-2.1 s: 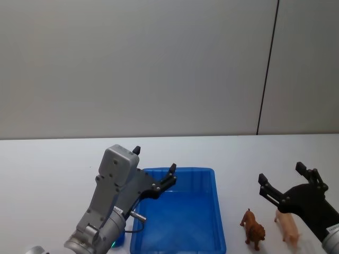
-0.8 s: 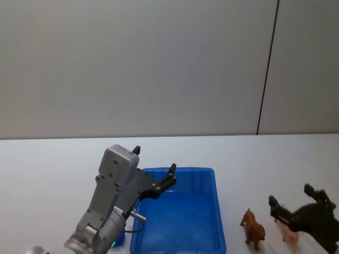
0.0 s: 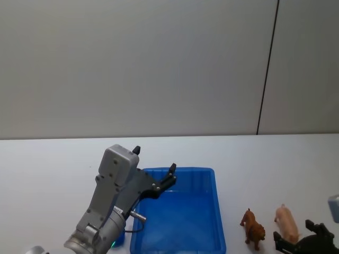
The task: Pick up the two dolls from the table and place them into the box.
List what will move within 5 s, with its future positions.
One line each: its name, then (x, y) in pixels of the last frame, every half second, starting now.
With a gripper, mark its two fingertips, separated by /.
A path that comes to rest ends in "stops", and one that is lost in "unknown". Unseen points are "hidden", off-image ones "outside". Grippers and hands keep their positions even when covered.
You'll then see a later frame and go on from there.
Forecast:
pink toy pig: (287, 225) (287, 225) (287, 212) (266, 173) (226, 159) (191, 193) (180, 201) stops
robot's right gripper: (275, 235)/(306, 224) (276, 236)/(294, 229) (280, 220)/(292, 216) (260, 182)/(271, 177) (220, 166)/(230, 159) (183, 178)/(196, 167) (179, 185)/(202, 165) (207, 186)/(233, 168) (231, 207)/(258, 189) (236, 227)/(263, 211) (241, 236)/(262, 224)

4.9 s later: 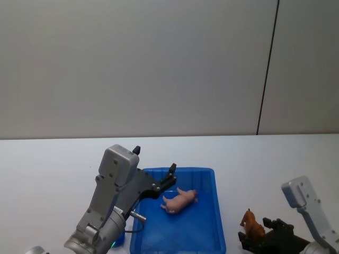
pink toy pig: (180, 201) (180, 201) (180, 201) (176, 200) (171, 198) stops
brown toy lion: (253, 229) (251, 217) (245, 192) (214, 202) (166, 234) (159, 235) stops
robot's left gripper: (138, 149)/(171, 166) (138, 149)/(171, 166) (138, 149)/(171, 166) (138, 149)/(171, 166) (138, 149)/(171, 166) (138, 149)/(171, 166) (138, 149)/(171, 166) (124, 157)/(158, 173) (91, 187)/(126, 202) (80, 214)/(113, 229) (86, 222)/(116, 237)
robot's right gripper: (240, 236)/(263, 222) (246, 230)/(258, 223) (243, 204)/(255, 196) (215, 177)/(227, 168) (181, 186)/(199, 172) (194, 190)/(218, 170) (230, 191)/(255, 172) (243, 192)/(268, 174) (247, 192)/(273, 174) stops

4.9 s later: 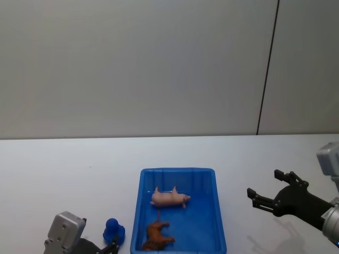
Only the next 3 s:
blue rubber duck: (114, 233) (114, 233) (113, 231) (113, 224) (126, 200) (152, 187) (183, 198)
robot's left gripper: (84, 221)/(115, 236) (93, 224)/(122, 240) (103, 223)/(124, 236) (107, 219)/(121, 228) (121, 192)/(132, 201) (149, 178)/(160, 189) (170, 170)/(193, 193)

